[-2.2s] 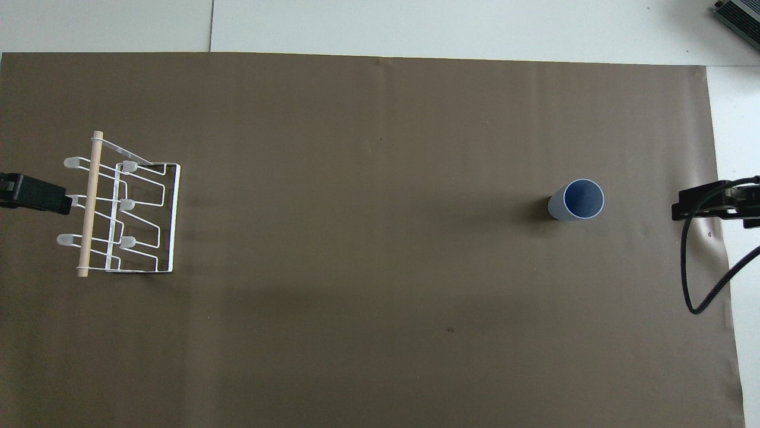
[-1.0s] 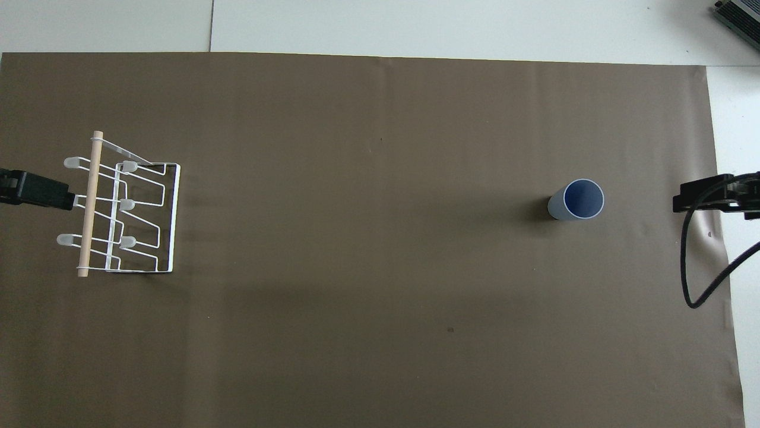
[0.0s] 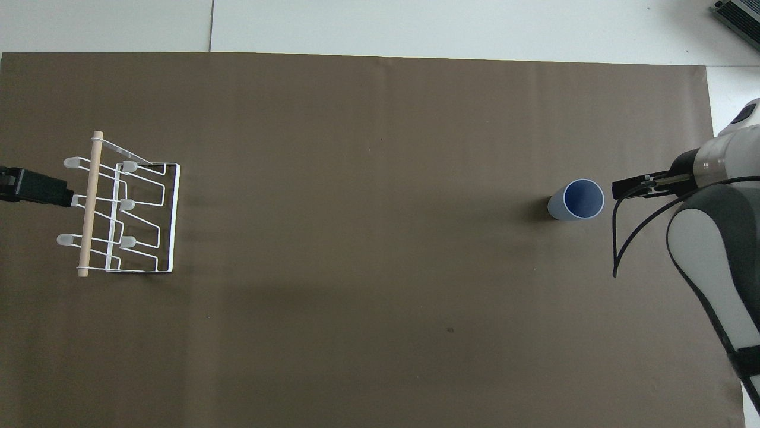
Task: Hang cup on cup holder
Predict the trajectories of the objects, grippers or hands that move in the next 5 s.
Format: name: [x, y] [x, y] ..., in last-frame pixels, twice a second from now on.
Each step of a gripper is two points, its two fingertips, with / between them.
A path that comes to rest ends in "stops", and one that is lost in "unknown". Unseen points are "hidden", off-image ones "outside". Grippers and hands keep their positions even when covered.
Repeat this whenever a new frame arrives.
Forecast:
blue cup: [576, 200] [576, 200] [576, 200] [576, 200] [576, 200] [575, 189] [569, 163] [532, 109] [469, 85] [424, 95] [388, 109]
robot's left gripper: [63, 197]/outside [63, 197]/outside [62, 197]/outside [61, 197]/outside [49, 196]/outside [80, 192]/[10, 181] [98, 193]/[28, 180] [105, 194]/[36, 181] [142, 186]/[78, 191] [200, 153]/[151, 196] [252, 120]/[232, 191]
robot's right gripper: [670, 186]/[618, 192] [643, 181]/[598, 188] [625, 190]/[582, 196] [611, 191]/[585, 195] [596, 191]/[584, 192] [595, 179]/[593, 179] [582, 143]/[579, 143] [559, 109]/[557, 108] [493, 96]/[492, 94] [444, 111]/[444, 108] [405, 130]/[405, 128]

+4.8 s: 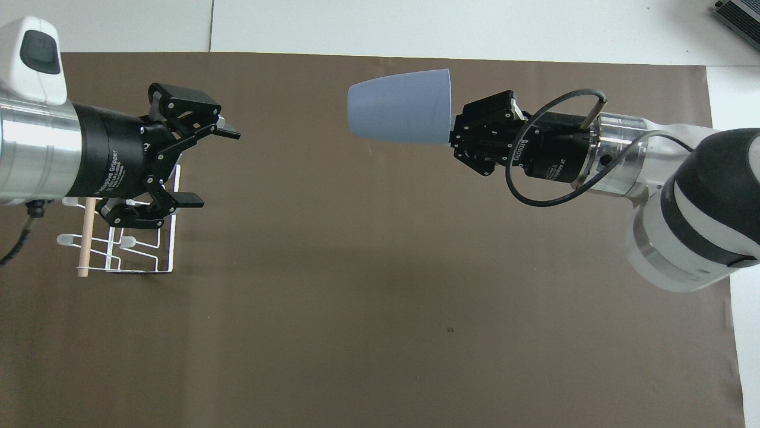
blue cup: [401, 107] [366, 112] [361, 120] [358, 126] [357, 137] [357, 141] [358, 144] [360, 148] [363, 150] [389, 164] [382, 164]
robot's left gripper: [229, 133]/[195, 196] [266, 110]/[262, 187] [274, 102]/[287, 177] [293, 99]/[309, 171] [318, 105]/[337, 177] [336, 111]/[355, 183] [336, 116]/[355, 185] [338, 119]/[355, 181] [341, 122]/[356, 178] [362, 140]/[374, 194] [357, 141]/[369, 194]
robot's right gripper: [422, 127]/[422, 125] [387, 133]/[387, 131] [383, 139]/[383, 137] [381, 144]/[381, 142] [380, 152]/[380, 150] [381, 155]/[381, 153] [381, 156]/[381, 155] [381, 158]/[381, 156] [384, 160]/[384, 158] [386, 163]/[386, 146] [390, 164]/[390, 143]

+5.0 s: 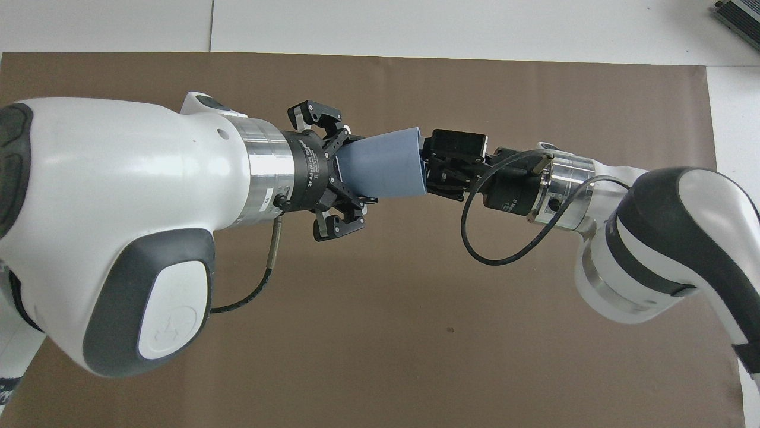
blue cup: [381, 164] [356, 180] [317, 189] [249, 200] hidden [138, 143] [120, 127] [111, 132] [117, 143] stops
robot's left gripper: [356, 141]/[368, 194] [328, 158]/[331, 210] [281, 163]/[279, 211] [220, 164]/[203, 207] [173, 151]/[148, 189] [147, 118]/[112, 150] [129, 104]/[91, 130] [121, 114]/[83, 138] [130, 126]/[92, 149] stops
robot's right gripper: [390, 165]/[391, 143] [434, 175]/[425, 154] [492, 196]/[457, 189] [565, 190]/[516, 196] [630, 179]/[572, 179] [712, 186]/[645, 180] outside/[694, 187] [747, 205]/[679, 199] stops

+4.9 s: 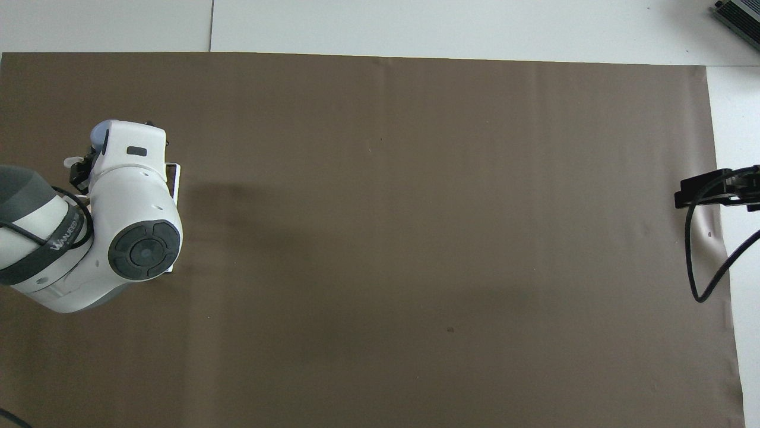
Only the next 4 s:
blue cup: [119, 145] [126, 153] [141, 169] [147, 177] stops
robot's left gripper: [130, 128]/[93, 149] [135, 137]/[98, 158] [143, 140]/[96, 163] [142, 139]/[93, 162] [157, 139]/[114, 175] [148, 147]/[97, 183] [143, 181]/[74, 203] [132, 206]/[58, 213] [94, 225]/[22, 221]

